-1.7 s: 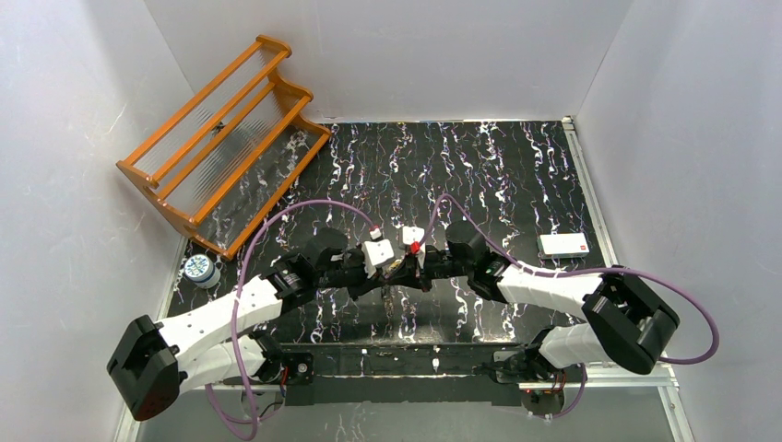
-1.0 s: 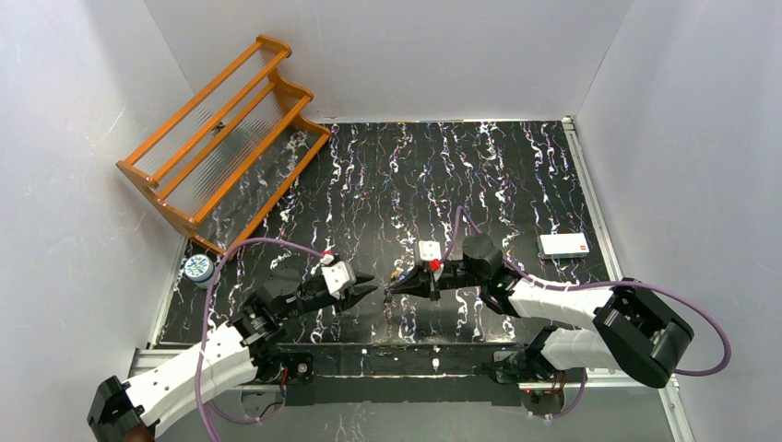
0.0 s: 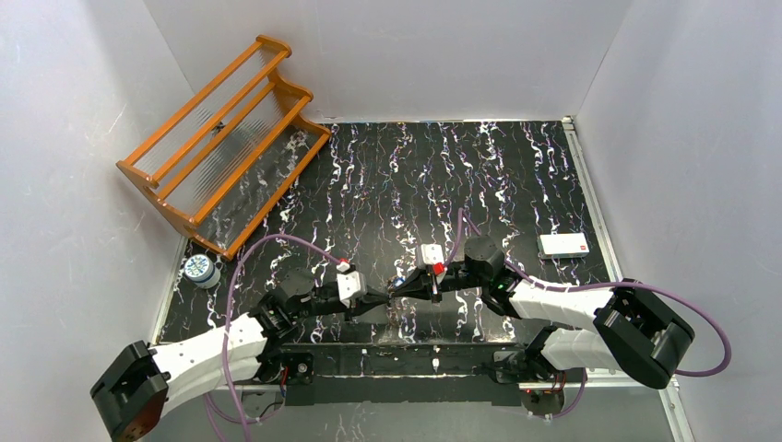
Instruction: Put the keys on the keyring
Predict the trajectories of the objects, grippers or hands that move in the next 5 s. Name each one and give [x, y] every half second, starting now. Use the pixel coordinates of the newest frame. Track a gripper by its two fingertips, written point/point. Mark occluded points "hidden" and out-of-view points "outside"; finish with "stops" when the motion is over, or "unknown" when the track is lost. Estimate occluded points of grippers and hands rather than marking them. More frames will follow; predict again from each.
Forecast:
blue-capped key: [398, 282] [400, 282] [401, 283] hidden hidden hidden hidden hidden [390, 280] [385, 282] [383, 288]
robot's left gripper: [389, 298]/[390, 300] [387, 293]/[389, 298] [387, 289]/[389, 296] [391, 295]/[392, 297] [388, 284]/[391, 295] [388, 284]/[391, 292] [391, 288]/[393, 294] [393, 291]/[393, 293] [387, 281]/[388, 283] [379, 280]/[379, 282] [380, 281]/[381, 284]
robot's right gripper: [391, 292]/[391, 292] [391, 291]/[391, 291] [391, 291]/[391, 291] [391, 292]/[391, 292] [391, 292]/[391, 292] [391, 292]/[391, 292] [391, 291]/[391, 291] [390, 289]/[390, 289] [391, 286]/[391, 264] stops

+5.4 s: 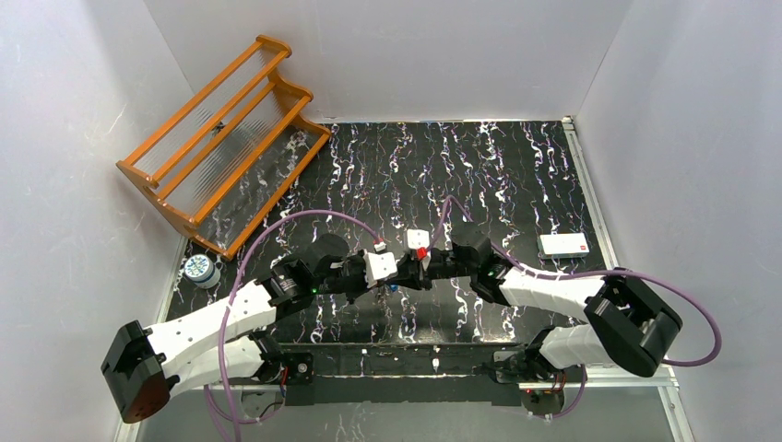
metal keyring with keys: [386, 293] [386, 293] [391, 297] [393, 301] [394, 303] [395, 304] [393, 306] [395, 324] [396, 331] stops
blue-capped key: [392, 288] [395, 290] [400, 293] hidden hidden hidden [392, 297] [401, 301] stops
yellow-capped key: hidden hidden [393, 281] hidden hidden hidden hidden [409, 292] stops
robot's left gripper: [383, 281]/[384, 284] [381, 281]/[383, 286] [374, 277]/[378, 285] [386, 285]/[388, 294] [393, 295]/[394, 299] [397, 300]/[398, 307] [384, 286]/[387, 295] [384, 289]/[386, 298] [395, 303]/[396, 311] [401, 311]/[402, 319] [401, 309]/[402, 315]
robot's right gripper: [384, 280]/[384, 276] [384, 280]/[384, 280] [394, 288]/[394, 288] [395, 291]/[395, 291] [396, 295]/[396, 295] [395, 295]/[395, 295] [394, 292]/[394, 292] [401, 309]/[401, 309] [406, 315]/[406, 315] stops

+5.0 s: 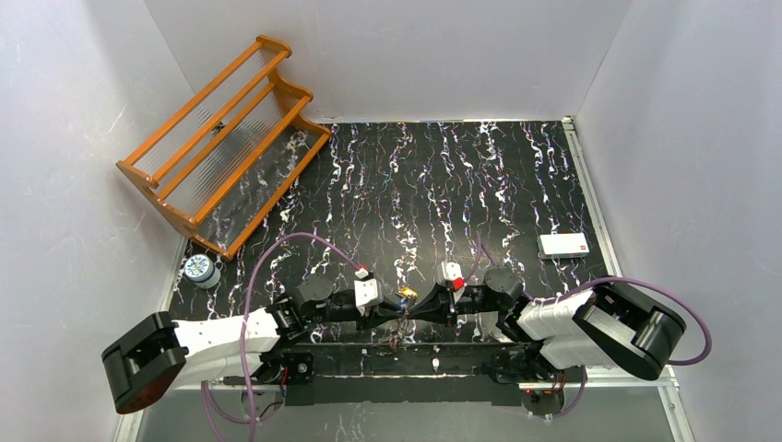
metal keyring with keys: [397, 331] [400, 330] [398, 327] [395, 323] [390, 316] [390, 313] [390, 315] [391, 313] stops
yellow-capped key: [408, 293] [404, 289] [403, 287] [404, 283] [402, 275] [402, 274] [402, 274] [402, 276] [403, 279] [403, 282] [399, 285]
robot's left gripper: [401, 309]/[402, 315] [403, 311]/[404, 318] [403, 309]/[403, 311] [398, 302]/[398, 304] [394, 295]/[394, 297] [395, 294]/[395, 296] [394, 293]/[395, 295] [385, 279]/[390, 290] [386, 293]/[389, 302] [395, 304]/[395, 306] [394, 301]/[396, 309]
robot's right gripper: [406, 313]/[406, 313] [403, 311]/[403, 311] [403, 311]/[403, 311] [402, 307]/[402, 293] [399, 298]/[399, 287] [395, 297]/[396, 289] [394, 294]/[394, 294] stops

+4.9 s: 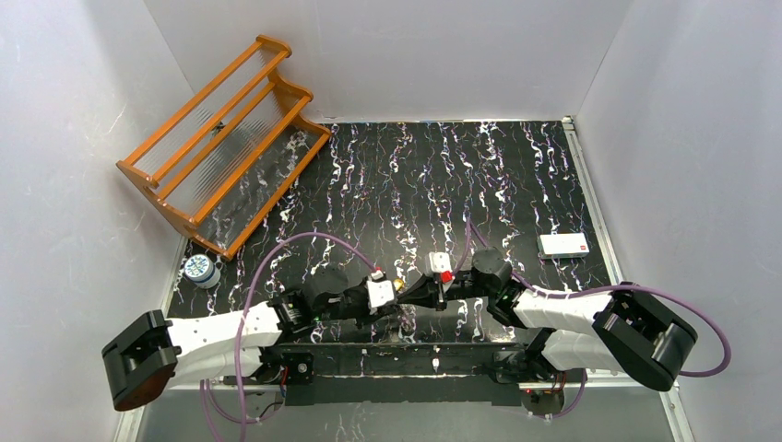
blue-capped key: [393, 302] [386, 304] stops
robot's left gripper: [395, 303]/[397, 310] [391, 296]/[393, 305] [393, 295]/[396, 303] [394, 297]/[395, 299] [389, 292]/[390, 294] [387, 294]/[387, 296] [389, 294]/[389, 296] [377, 282]/[382, 294] [381, 293]/[385, 303] [387, 295]/[390, 306] [387, 297]/[391, 307]
robot's right gripper: [396, 299]/[396, 299] [395, 297]/[395, 297] [395, 297]/[395, 297] [396, 297]/[395, 295] [396, 294]/[396, 282] [391, 295]/[391, 285] [389, 293]/[389, 293] [390, 293]/[390, 293] [392, 300]/[392, 300] stops

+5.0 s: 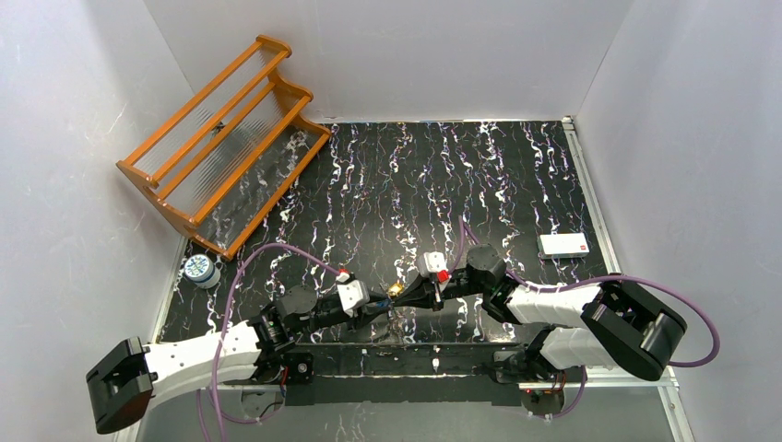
robot's right gripper: [392, 301]/[392, 301] [392, 301]/[392, 301] [392, 301]/[392, 301] [392, 299]/[392, 299] [392, 299]/[392, 299] [392, 299]/[392, 297] [392, 287]/[393, 278] [392, 289]/[393, 282] [394, 290]/[395, 277] [395, 295]/[396, 285] [395, 295]/[395, 288]

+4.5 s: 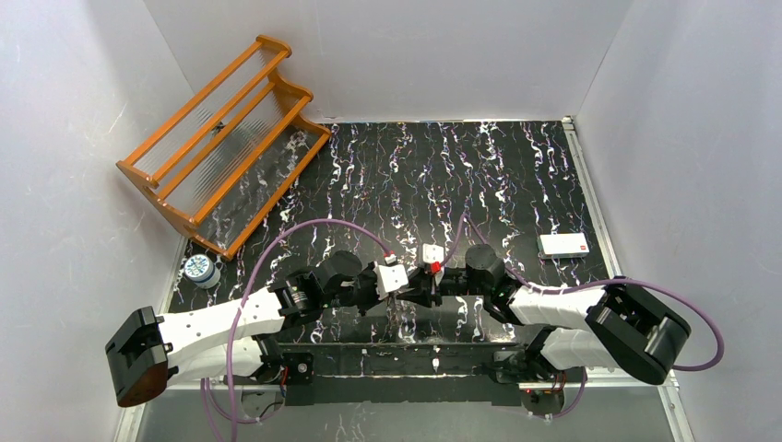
blue-capped key: hidden hidden hidden [387, 291] [389, 292] [393, 295] [400, 299] [406, 303] hidden hidden [400, 299]
robot's left gripper: [393, 292]/[394, 294] [394, 292]/[394, 294] [392, 291]/[393, 294] [384, 287]/[386, 293] [388, 289]/[389, 292] [391, 292]/[392, 294] [392, 291]/[393, 293] [388, 283]/[392, 292] [383, 278]/[387, 287] [363, 254]/[387, 288] [346, 234]/[382, 252]

